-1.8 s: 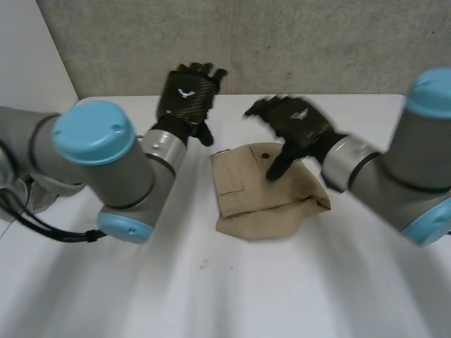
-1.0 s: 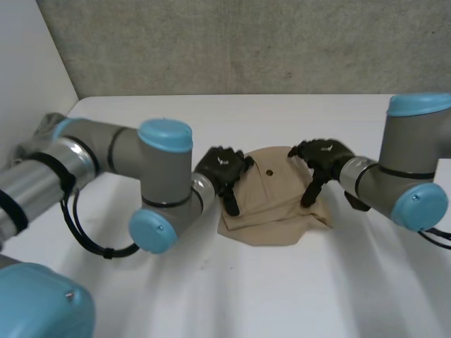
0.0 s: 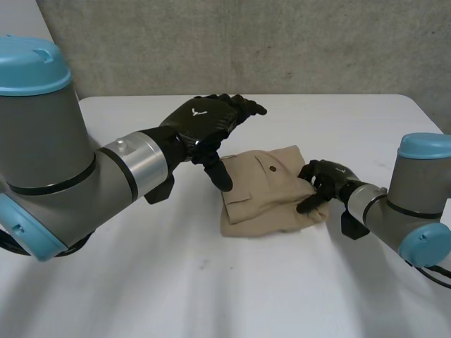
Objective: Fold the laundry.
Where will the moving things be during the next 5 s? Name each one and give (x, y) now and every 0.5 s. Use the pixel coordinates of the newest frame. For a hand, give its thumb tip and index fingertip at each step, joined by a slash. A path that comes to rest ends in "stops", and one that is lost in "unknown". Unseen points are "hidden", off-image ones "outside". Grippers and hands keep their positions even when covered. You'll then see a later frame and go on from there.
khaki shorts: (272, 193) (361, 146) (409, 135) (417, 141) stops
gray towel: (51, 166) (51, 166) (51, 166) (51, 166) (51, 166) (94, 167) (187, 206) (237, 221) (251, 203) (264, 184) (259, 196)
left robot hand: (227, 188)/(264, 112) (222, 178)/(255, 102) (222, 177)/(253, 101) (213, 162)/(239, 82) (106, 166)/(128, 104) (114, 158)/(128, 123) (180, 186)/(196, 136) (185, 217)/(202, 151) (173, 225)/(188, 158) (162, 232)/(174, 165) (171, 260)/(191, 195)
right robot hand: (300, 209)/(300, 177) (385, 147)/(392, 122) (435, 141)/(442, 118) (419, 123)/(413, 80) (320, 174)/(298, 114) (297, 203)/(271, 139) (320, 200)/(295, 138) (334, 191)/(313, 138) (352, 166)/(340, 125) (371, 141)/(367, 113) (369, 185)/(336, 130)

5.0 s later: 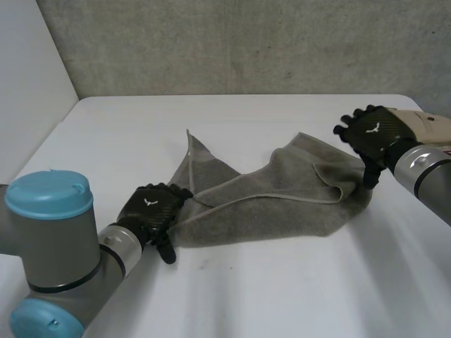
gray towel: (259, 196) (259, 196) (262, 181) (250, 184) (250, 186) (233, 119) (211, 35) (225, 152) (226, 176) stops
left robot hand: (171, 260)/(191, 195) (162, 237)/(171, 211) (149, 163)/(157, 137) (137, 118)/(143, 92) (139, 119)/(145, 93) outside outside (118, 153)/(125, 126) (113, 187)/(121, 156) (112, 188)/(121, 157) (109, 189)/(118, 157)
right robot hand: (369, 185)/(336, 130) (351, 209)/(308, 171) (348, 166)/(323, 143) (358, 206)/(329, 176) (346, 230)/(311, 185) outside outside (319, 196)/(295, 164) (316, 213)/(276, 167) (308, 210)/(270, 183) (317, 207)/(284, 183)

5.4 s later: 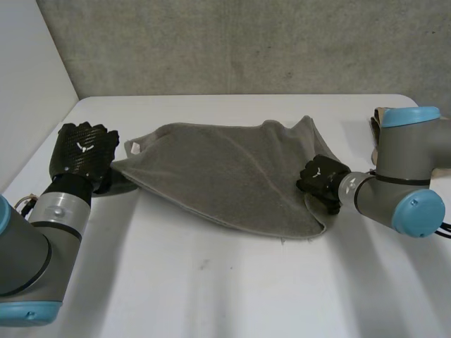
gray towel: (229, 175) (235, 179) (239, 194) (243, 193) (245, 178) (246, 183) (248, 183) (304, 200) (255, 196) (264, 197) (264, 197)
left robot hand: (105, 188)/(114, 156) (88, 200)/(98, 169) (96, 208)/(110, 178) (115, 186)/(130, 159) (133, 160)/(147, 126) (136, 186)/(154, 132) (138, 202)/(153, 144) (134, 196)/(149, 135) (136, 199)/(151, 138) (142, 199)/(158, 136) (156, 200)/(173, 137)
right robot hand: (331, 211)/(300, 185) (365, 204)/(346, 181) (385, 216)/(368, 190) (383, 200)/(368, 172) (367, 172)/(355, 135) (376, 192)/(364, 150) (389, 198)/(383, 180) (420, 152)/(405, 120) (252, 218)/(220, 171) (329, 195)/(307, 161) (332, 208)/(316, 178)

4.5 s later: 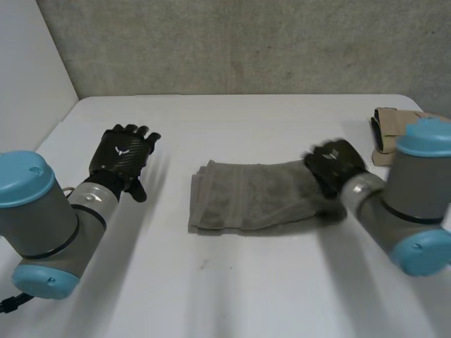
gray towel: (264, 197) (264, 197) (264, 198) (252, 199) (241, 201) (243, 202) (241, 202) (241, 202) (239, 201) stops
left robot hand: (142, 199)/(158, 136) (156, 200)/(173, 137) (171, 202)/(188, 138) (171, 184)/(185, 118) (179, 177)/(189, 111) (219, 215)/(232, 158) (216, 196)/(234, 131) (214, 163)/(246, 83) (215, 162)/(246, 82) (216, 165)/(245, 85) (216, 166)/(245, 87)
right robot hand: (329, 195)/(307, 161) (332, 208)/(316, 178) (335, 221)/(325, 196) (276, 224)/(258, 196) (226, 222)/(200, 186) (266, 211)/(248, 157) (274, 215)/(255, 158) (263, 245)/(242, 185) (258, 237)/(238, 185) (258, 239)/(238, 189) (257, 236)/(236, 185)

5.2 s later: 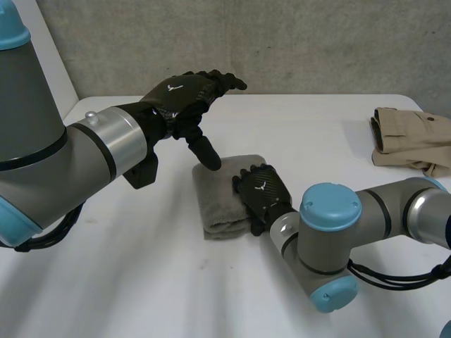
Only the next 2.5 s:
gray towel: (237, 196) (245, 189) (330, 161) (364, 148) (398, 136) (419, 129)
left robot hand: (216, 166)/(245, 87) (215, 166)/(244, 87) (216, 168)/(244, 91) (214, 166)/(240, 88) (211, 164)/(237, 86) (210, 163)/(235, 84)
right robot hand: (256, 232)/(235, 181) (261, 212)/(244, 176) (355, 169)/(338, 139) (391, 133)/(381, 89) (427, 97)/(424, 39) (449, 75)/(450, 8)

